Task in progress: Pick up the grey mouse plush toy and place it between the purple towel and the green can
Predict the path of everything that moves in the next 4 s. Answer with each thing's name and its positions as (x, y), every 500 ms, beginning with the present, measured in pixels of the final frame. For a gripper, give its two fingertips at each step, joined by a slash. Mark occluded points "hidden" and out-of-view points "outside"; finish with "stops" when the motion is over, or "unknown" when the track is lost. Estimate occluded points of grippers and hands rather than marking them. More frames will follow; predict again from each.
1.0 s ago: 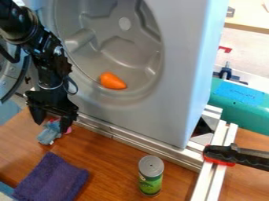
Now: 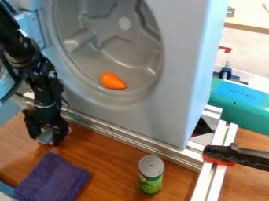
grey mouse plush toy: (53, 131) (56, 129) (53, 133) (46, 137) (67, 174) (97, 197) (105, 197) (107, 195) (109, 193)
black robot gripper: (34, 138)/(56, 145) (41, 137)/(59, 141) (38, 144)/(50, 147) (29, 153)/(38, 156) outside outside outside outside (59, 135)/(87, 140)

